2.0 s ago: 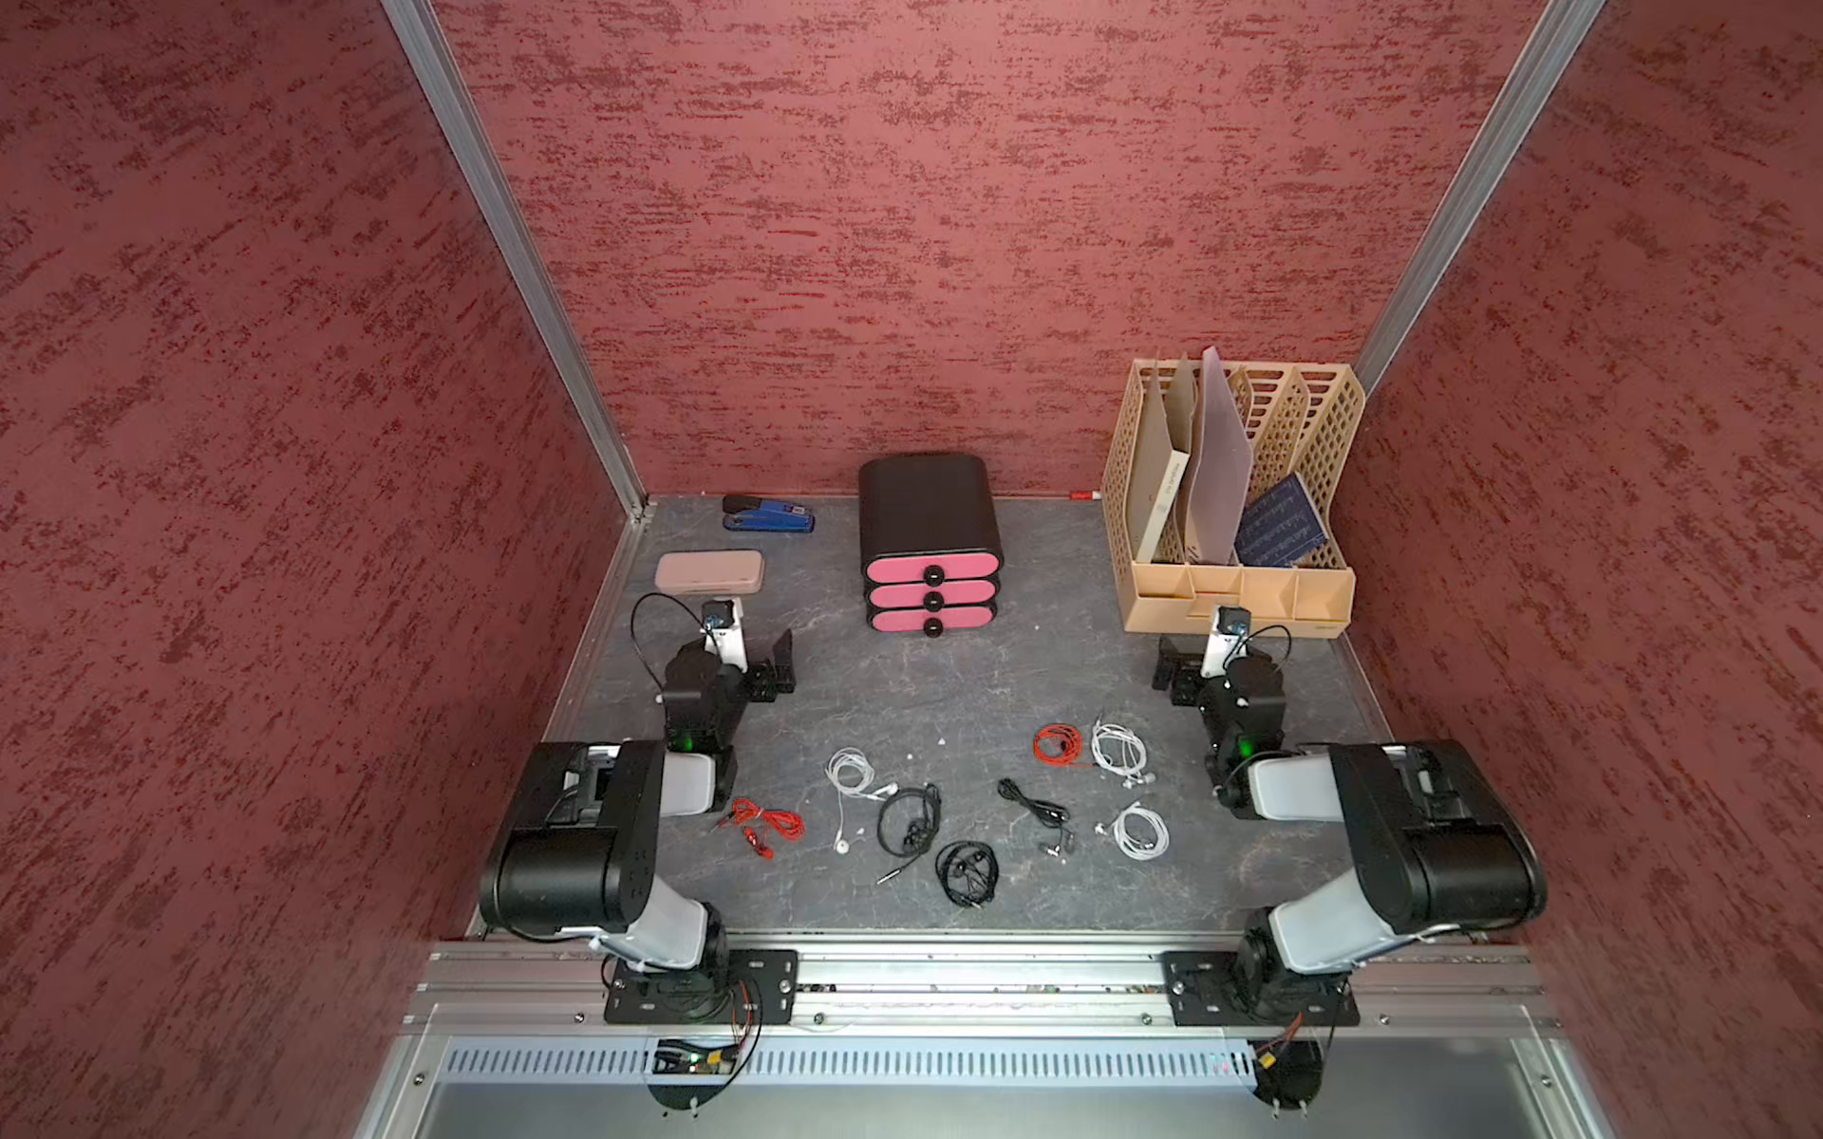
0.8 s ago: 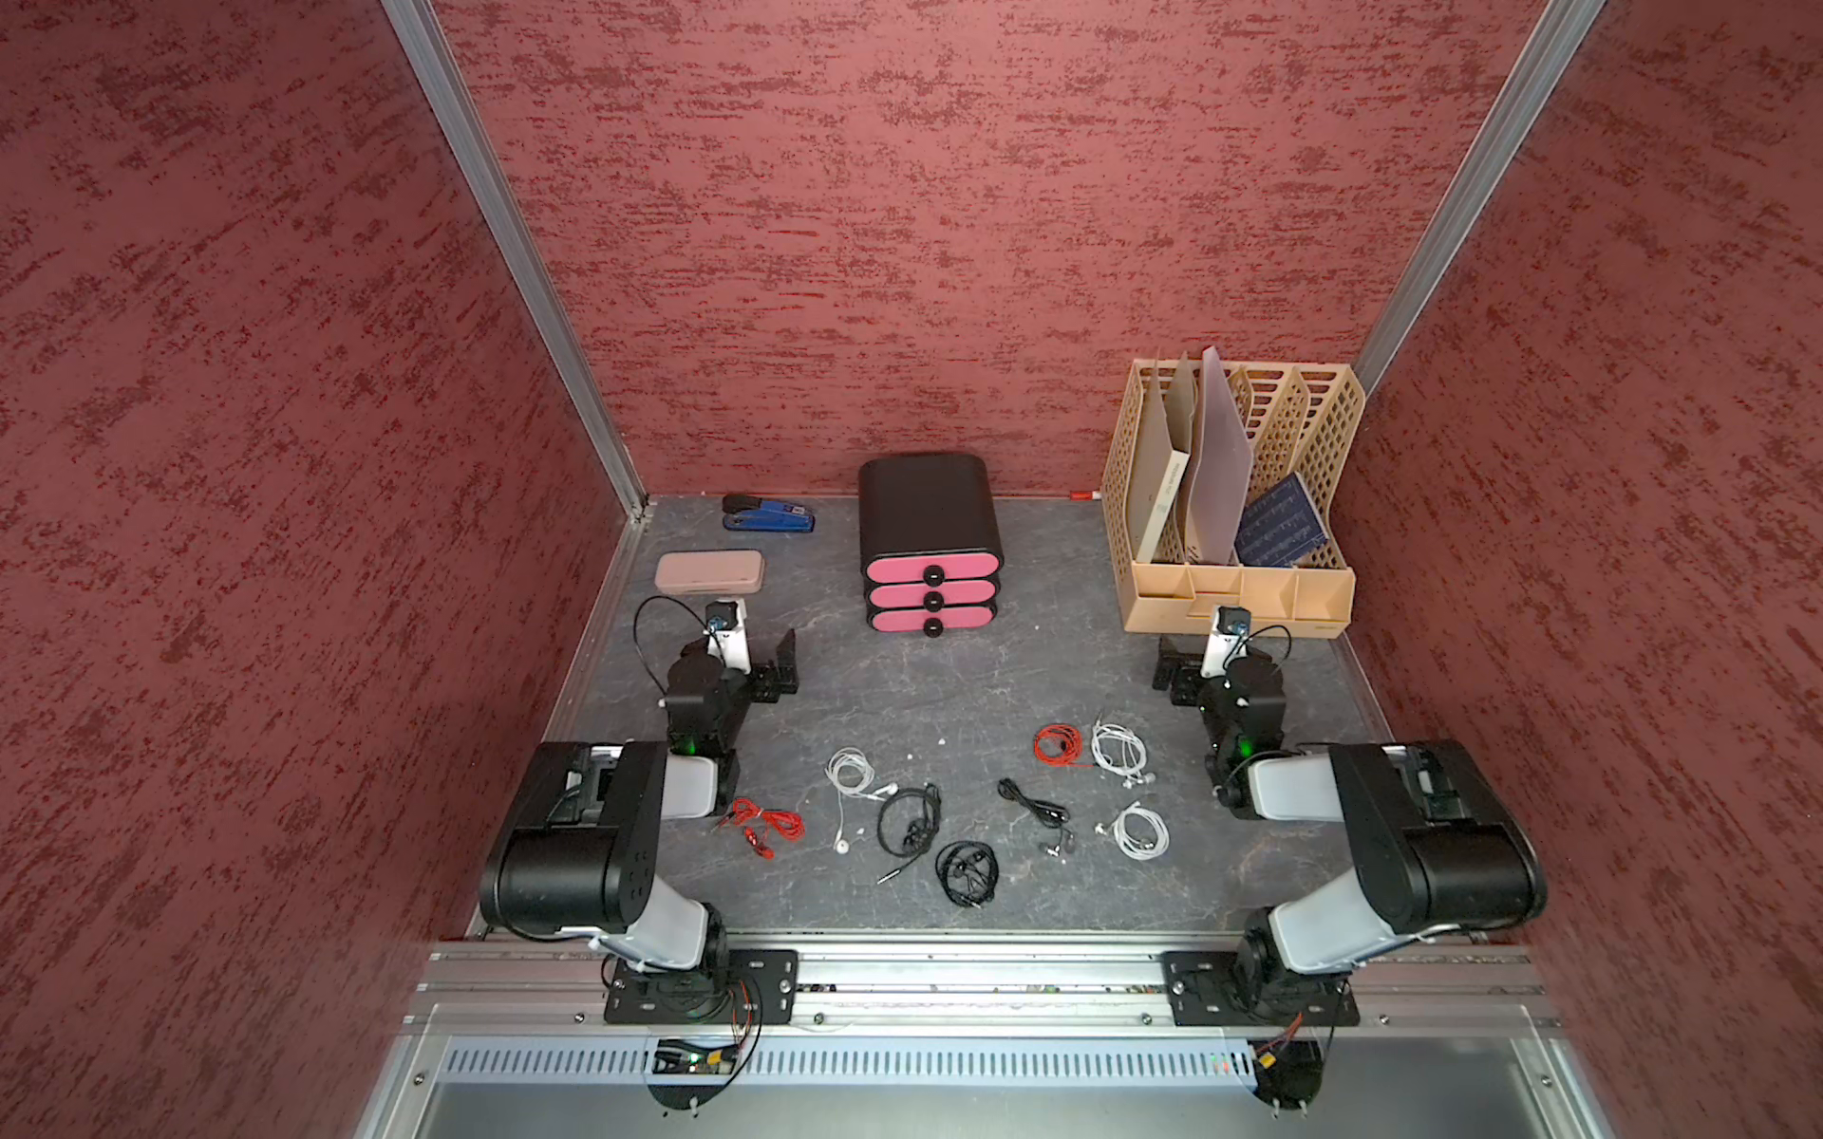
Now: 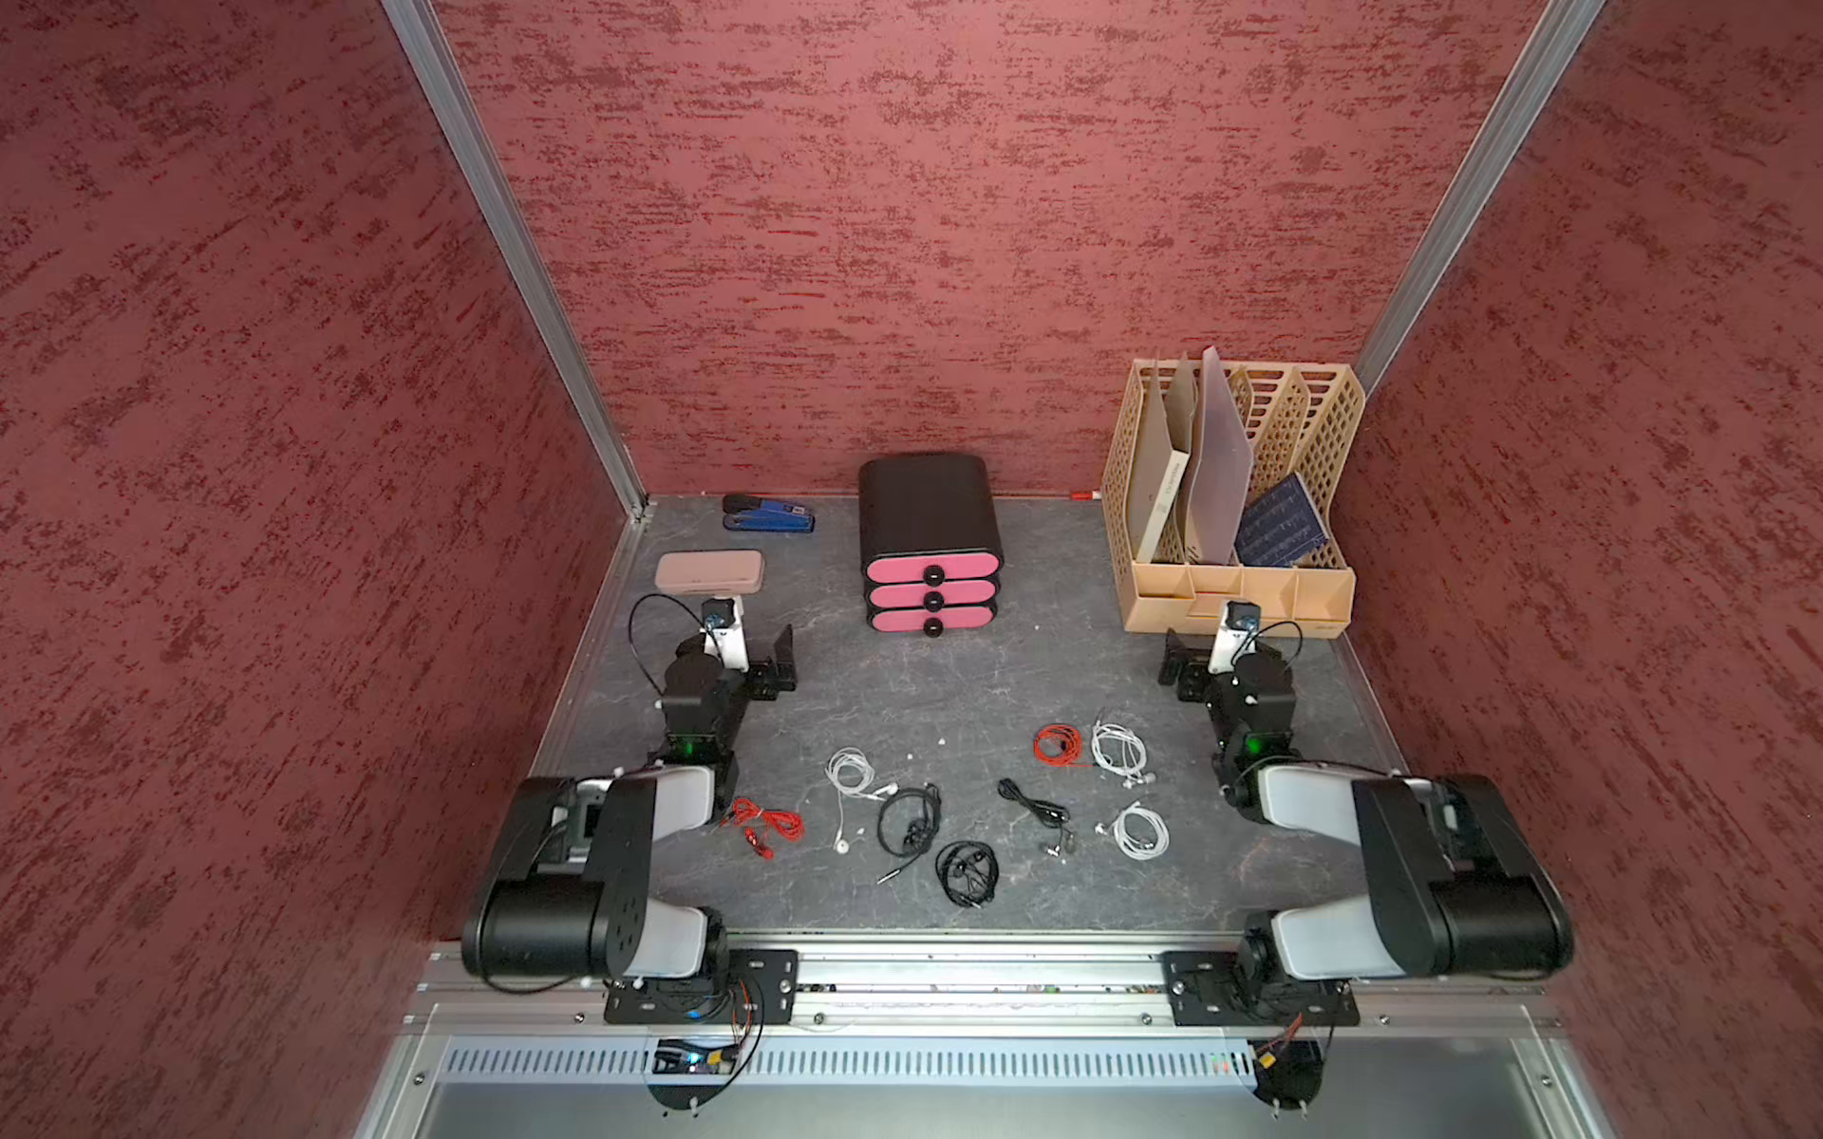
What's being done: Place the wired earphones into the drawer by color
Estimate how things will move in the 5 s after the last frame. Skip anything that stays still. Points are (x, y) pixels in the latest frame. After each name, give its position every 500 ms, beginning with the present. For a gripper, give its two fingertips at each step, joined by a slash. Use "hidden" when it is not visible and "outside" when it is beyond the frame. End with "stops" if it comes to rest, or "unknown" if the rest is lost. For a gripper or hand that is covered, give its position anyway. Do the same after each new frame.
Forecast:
robot's left gripper: (721, 626)/(789, 628) (653, 627)/(721, 603) (757, 617)/(812, 605) (821, 611)/(870, 599) (850, 581)/(894, 565) (869, 568)/(912, 554) (890, 576)/(934, 564) (860, 623)/(908, 617) (853, 612)/(902, 610) stops
robot's right gripper: (1171, 631)/(1241, 636) (1146, 592)/(1208, 599) (1070, 613)/(1122, 614) (995, 613)/(1050, 611) (984, 606)/(1042, 603) (969, 617)/(1025, 611) (963, 597)/(1009, 592) (954, 589)/(990, 586) (956, 579)/(984, 577) stops

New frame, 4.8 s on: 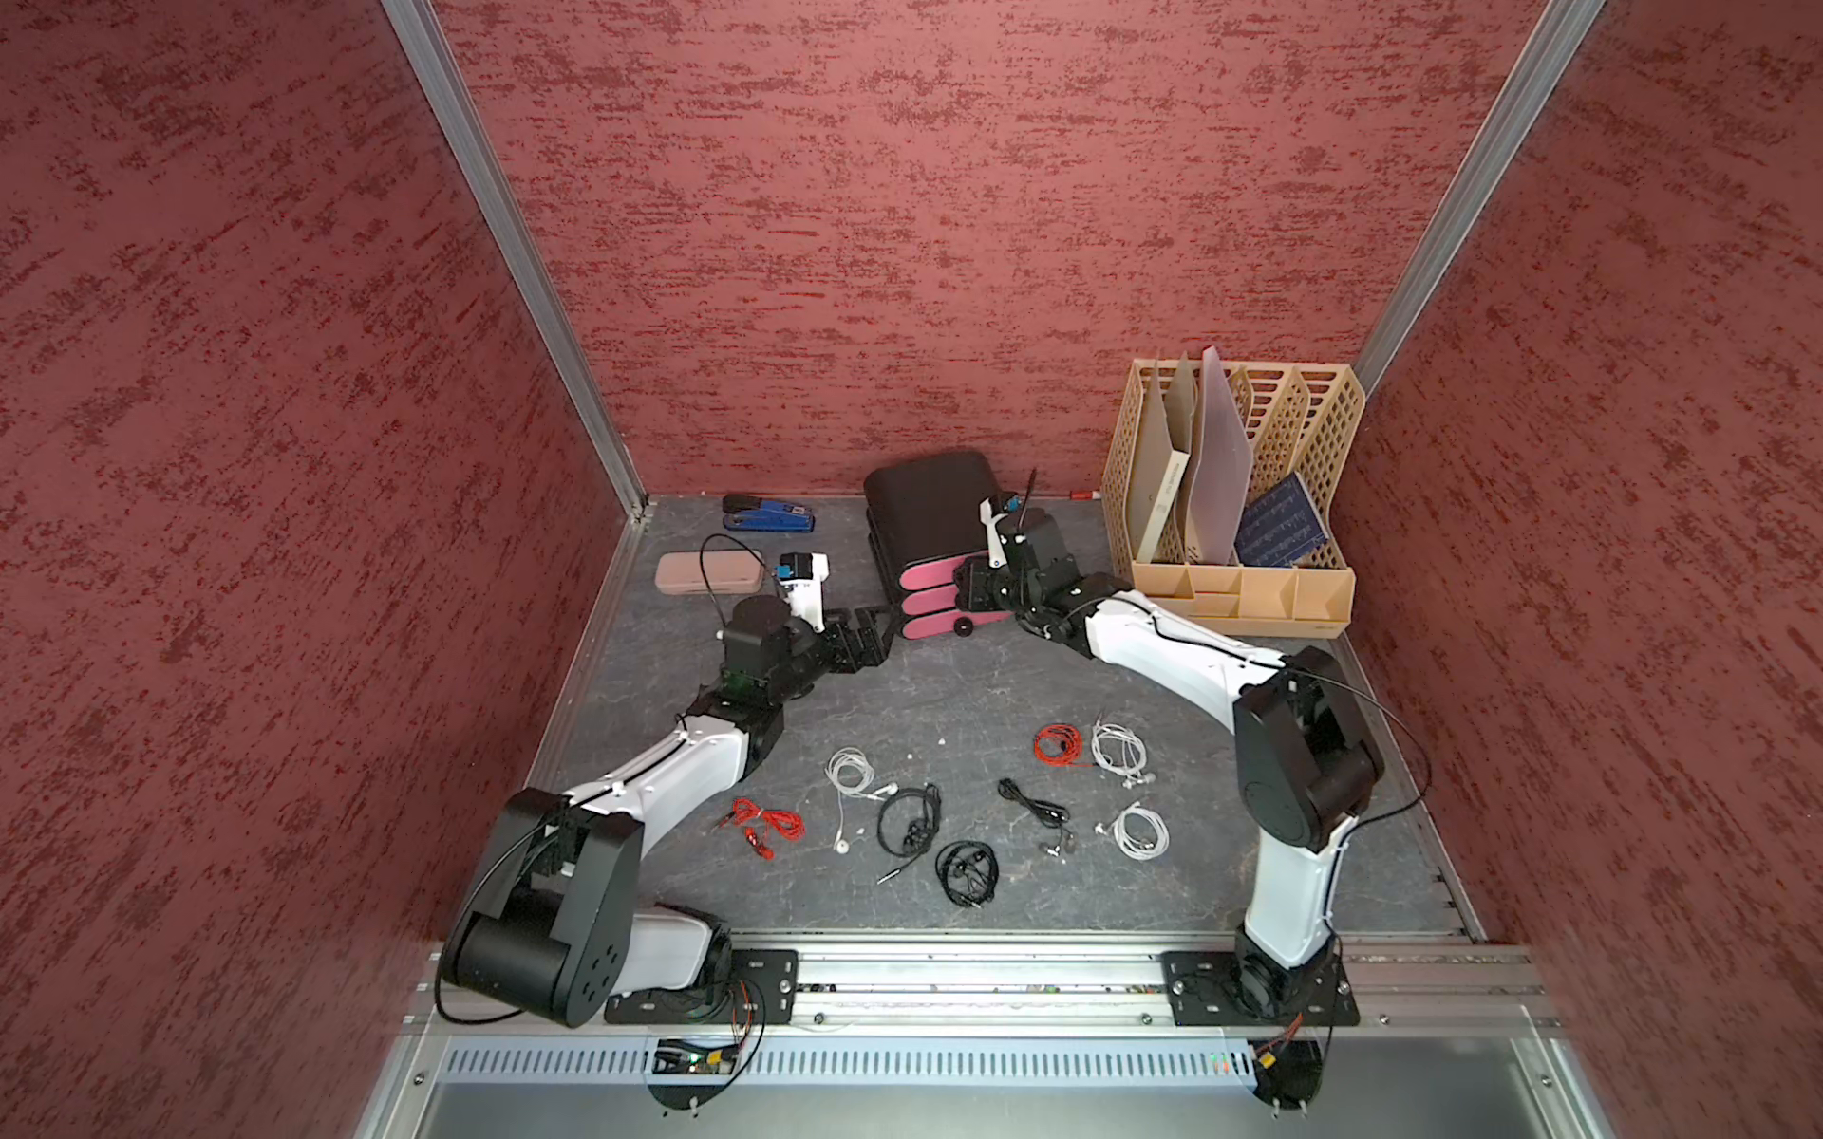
pink top drawer: (960, 564) (963, 568) (966, 572) (970, 577) (975, 585) (980, 593) stops
robot's right gripper: (961, 571)/(982, 570) (963, 573)/(983, 572) (977, 591)/(997, 591) (991, 616)/(1010, 615) (995, 633)/(1026, 631) (1007, 645)/(1046, 642) (1042, 713)/(1083, 710) (1050, 736)/(1088, 733) (1056, 744)/(1084, 744) (1063, 743)/(1073, 743) (1074, 735)/(1077, 735)

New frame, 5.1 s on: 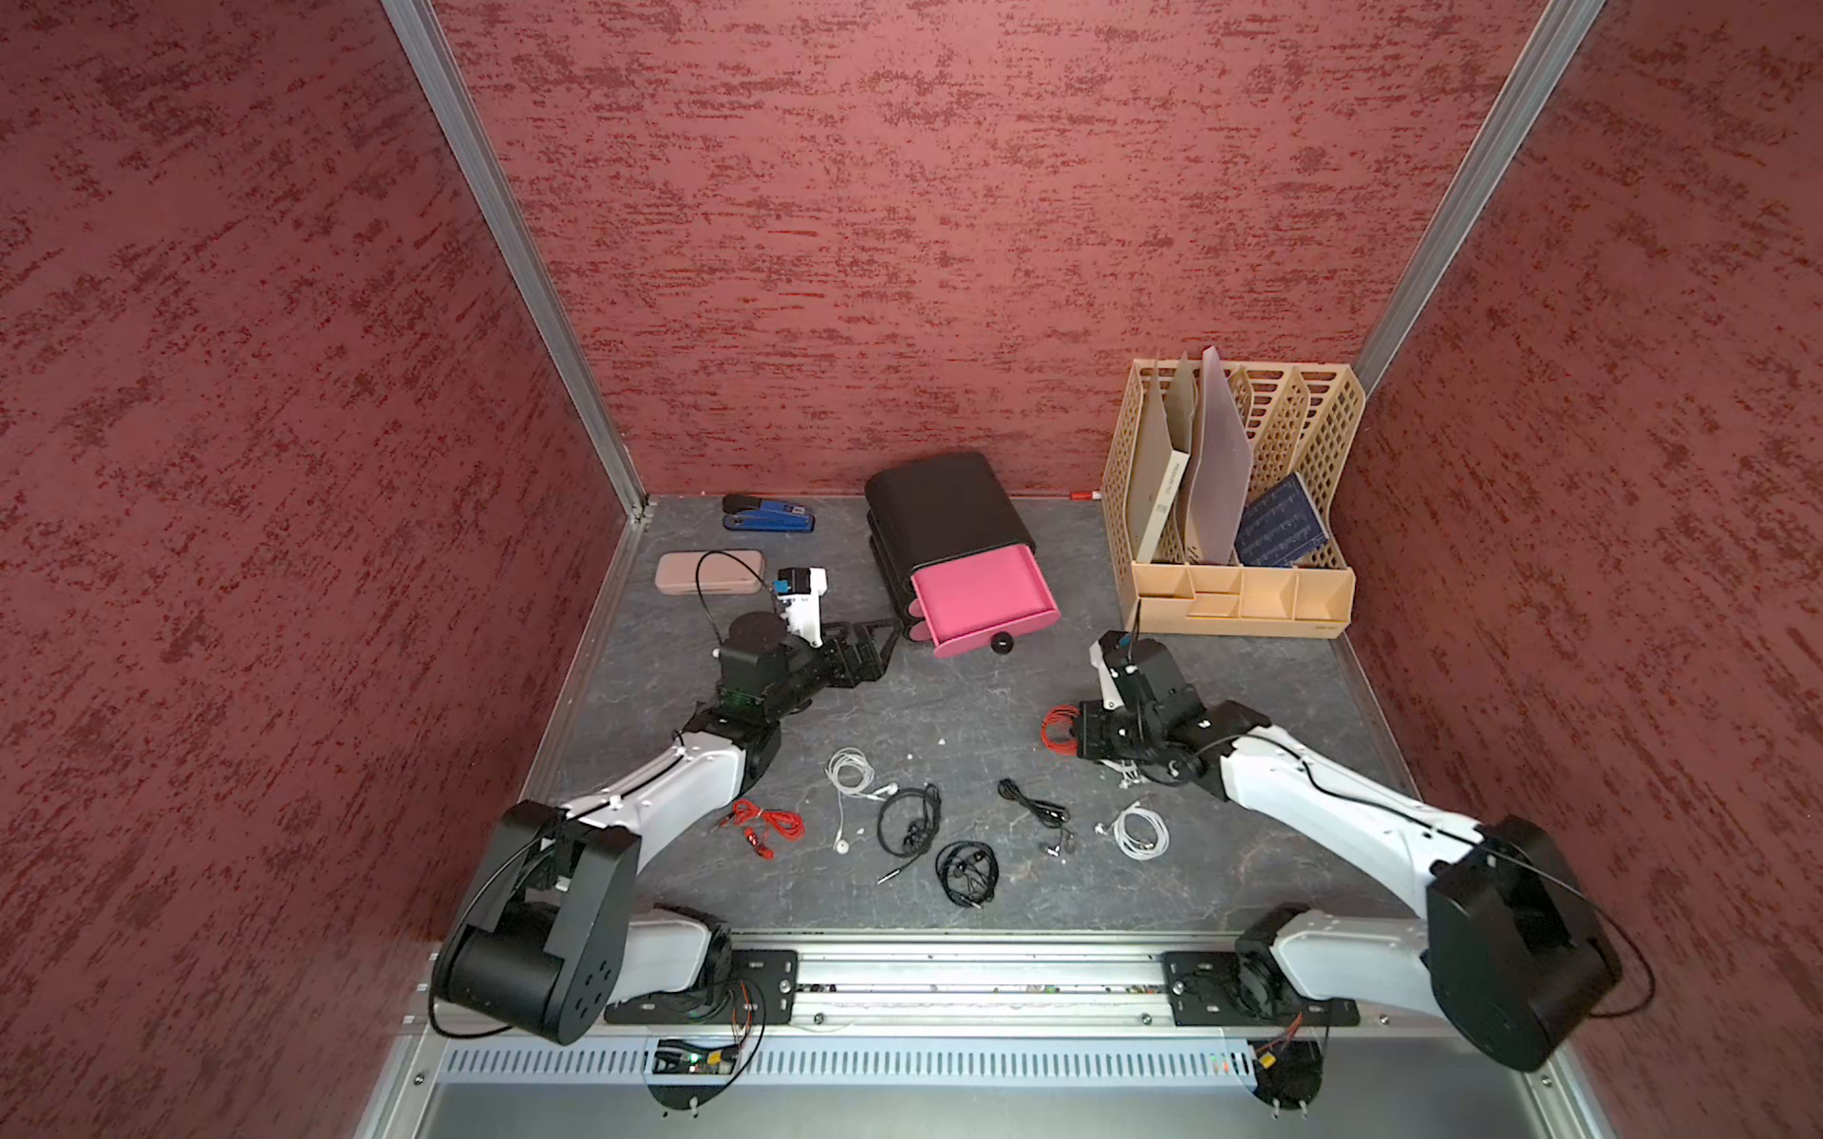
coiled red earphones: (1062, 729) (1070, 678) (1032, 626) (990, 602) (971, 597) stops
robot's left gripper: (851, 625)/(900, 624) (850, 624)/(899, 623) (850, 624)/(899, 623) (850, 624)/(899, 623) (850, 624)/(899, 623) (835, 629)/(888, 625) (772, 719)/(829, 684) (724, 811)/(780, 753) (720, 856)/(778, 797) (732, 842)/(786, 788) (747, 812)/(791, 775)
robot's right gripper: (1077, 726)/(1081, 726) (1087, 675)/(1091, 675) (1039, 605)/(1042, 605) (988, 572)/(991, 571) (977, 585)/(989, 582) (991, 587)/(1030, 578) (1036, 663)/(1081, 651) stops

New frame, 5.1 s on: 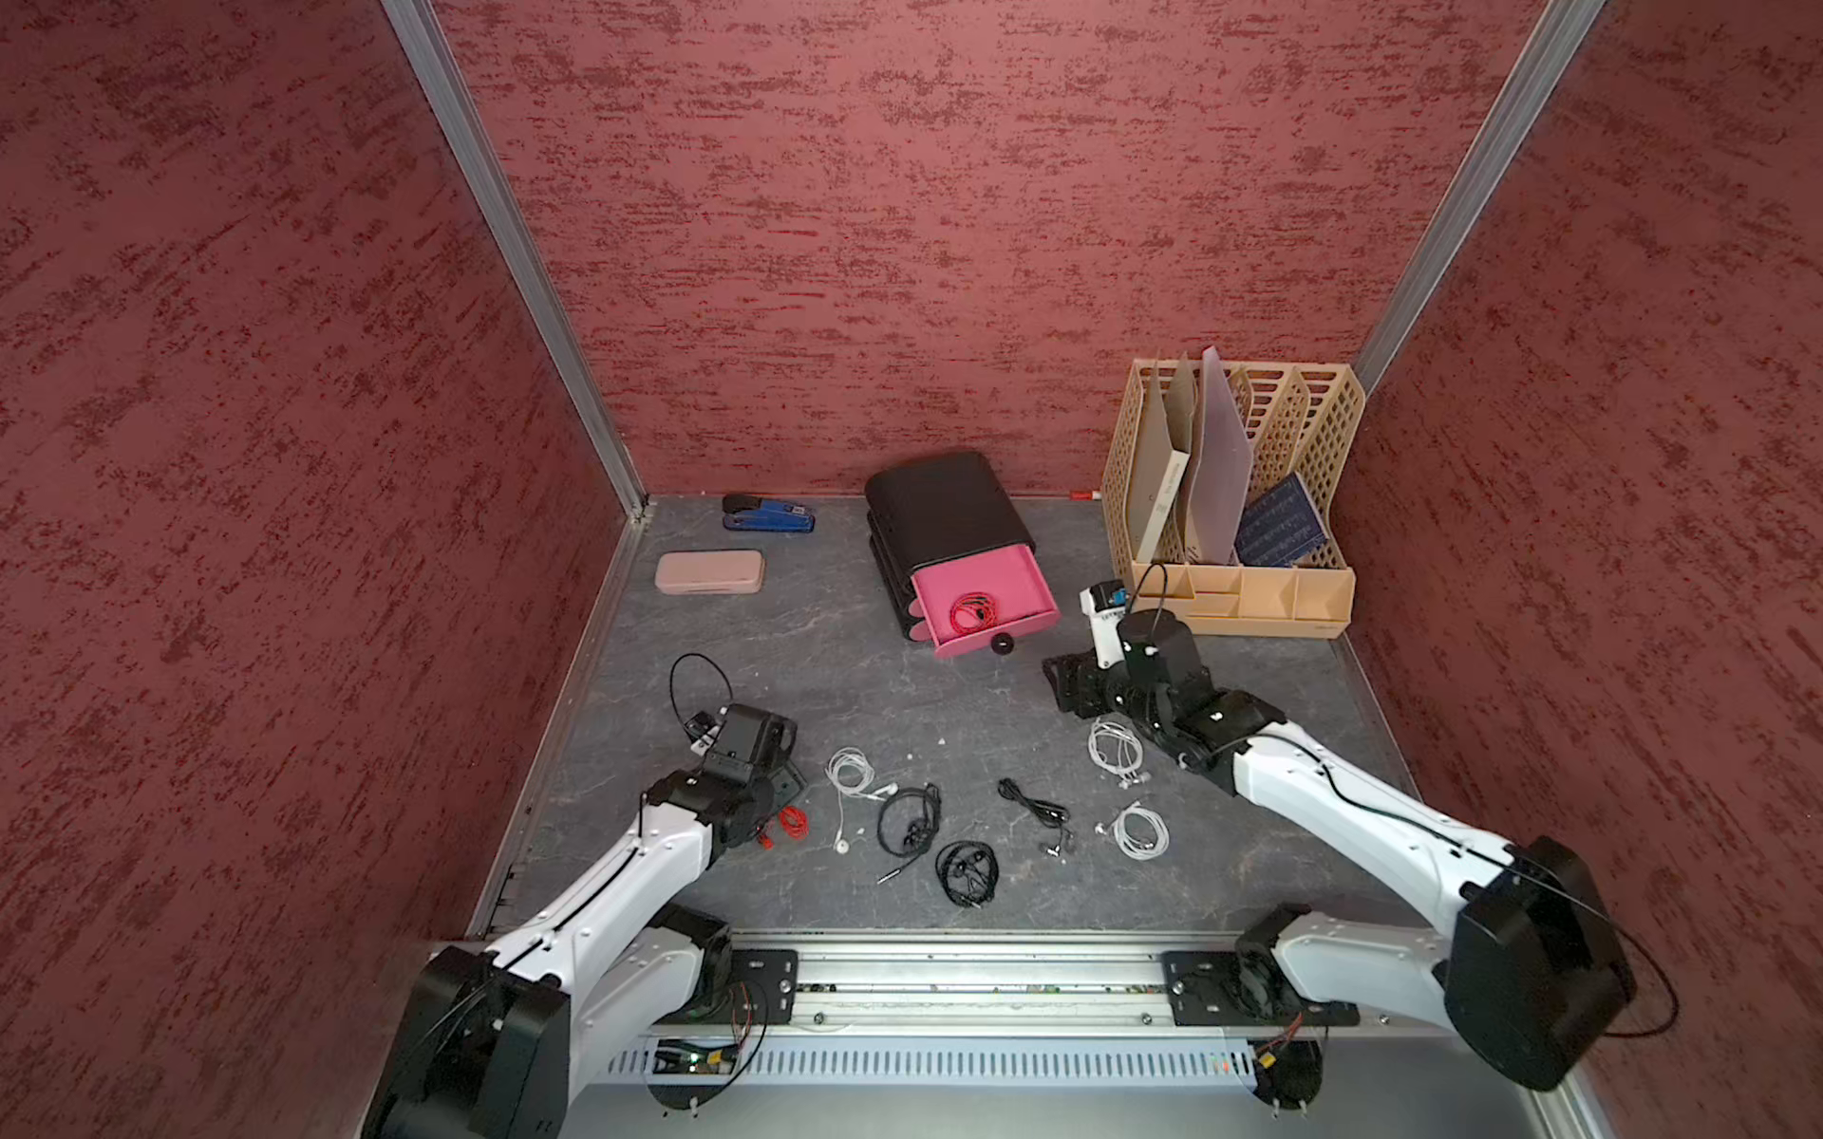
bundled red earphones: (772, 820) (775, 817) (781, 814) (794, 793) (843, 727) (893, 662) (954, 612) (977, 603) (990, 606) stops
robot's left gripper: (749, 807)/(788, 774) (751, 798)/(781, 777) (772, 783)/(779, 779) (782, 765)/(786, 763) (828, 667)/(831, 667) (919, 590)/(922, 591) (984, 566)/(987, 568) (1009, 568)/(1012, 571) (1007, 561)/(1030, 593) (964, 549)/(1018, 593) (846, 606)/(909, 610)

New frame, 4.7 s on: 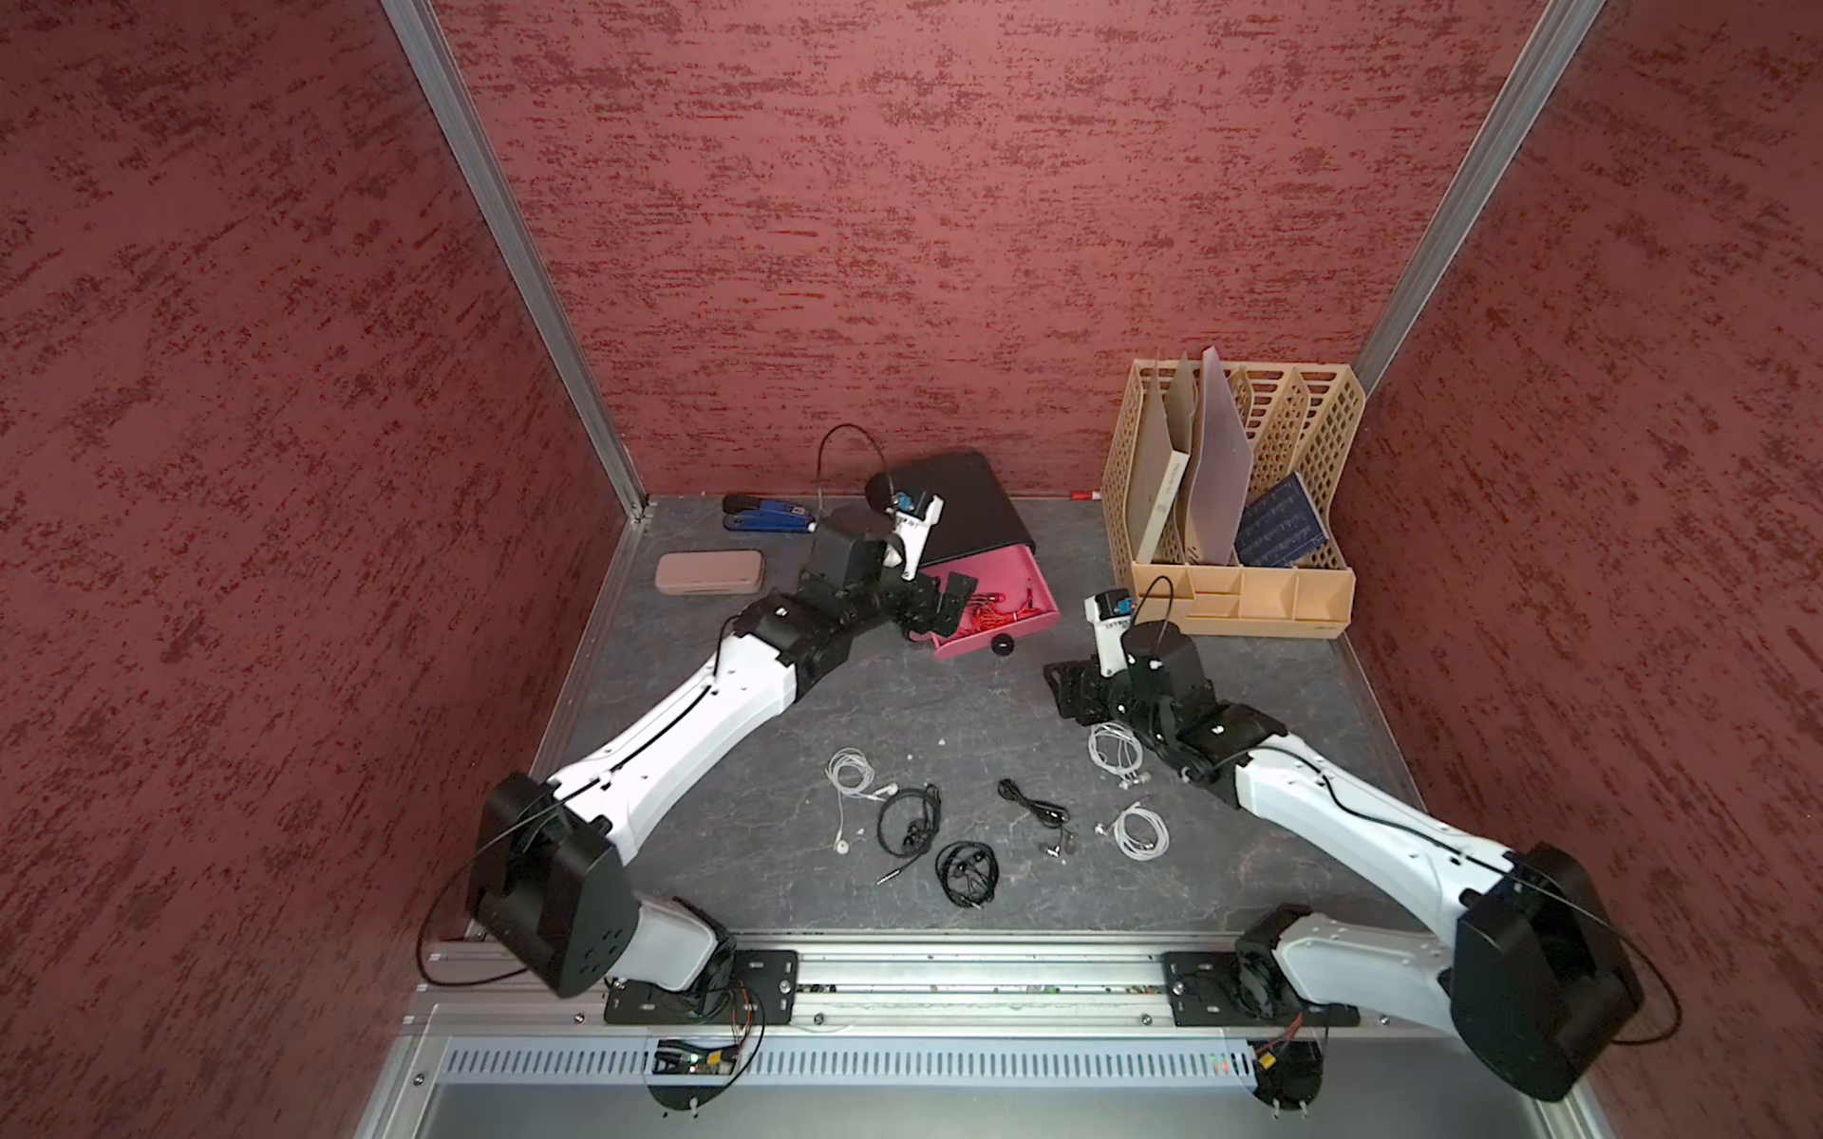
pink top drawer: (983, 598) (983, 598) (983, 598) (983, 598) (983, 596) (979, 590) (973, 581) (968, 572) stops
coiled red earphones: (974, 609) (974, 609) (974, 609) (974, 609) (974, 608) (969, 599) (962, 588) (956, 574) hidden hidden hidden
bundled red earphones: (994, 609) (994, 609) (994, 609) (994, 609) (994, 608) (989, 599) (982, 588) (976, 572) hidden hidden hidden
robot's left gripper: (909, 555)/(973, 583) (833, 628)/(893, 633) (826, 645)/(885, 660) stops
robot's right gripper: (1047, 670)/(1093, 660) (1024, 670)/(1065, 665) (1001, 664)/(1032, 660) (990, 656)/(1017, 654) (985, 641)/(1010, 639) (982, 626)/(1007, 623) (976, 613)/(1002, 610) (966, 593)/(993, 590) (954, 575)/(981, 572) stops

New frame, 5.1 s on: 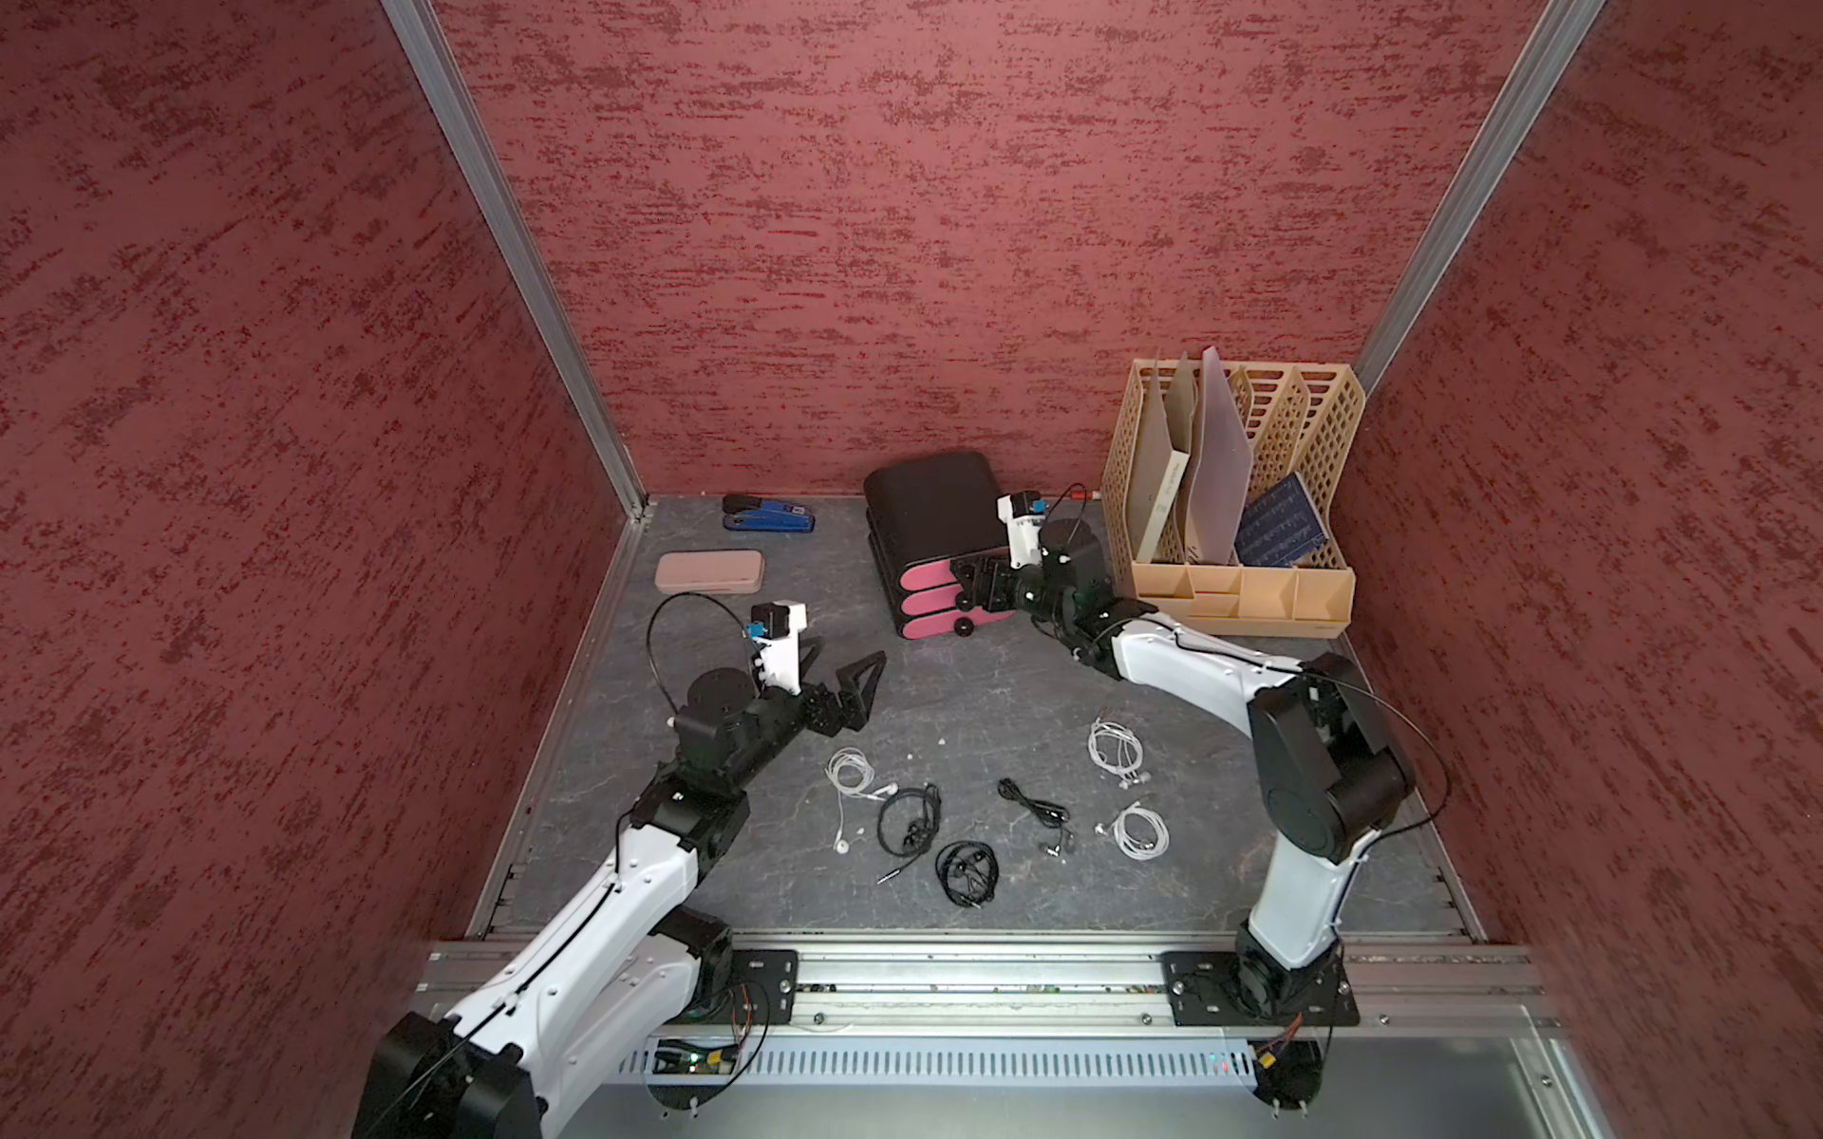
robot's right gripper: (957, 561)/(984, 559) (971, 589)/(1001, 587) (970, 607)/(997, 610) (966, 608)/(991, 612) (962, 595)/(982, 600) (964, 594)/(979, 598) (968, 599)/(983, 602) (977, 611)/(993, 614) (983, 629)/(998, 631) (991, 649)/(1006, 651) (991, 659)/(1012, 663)

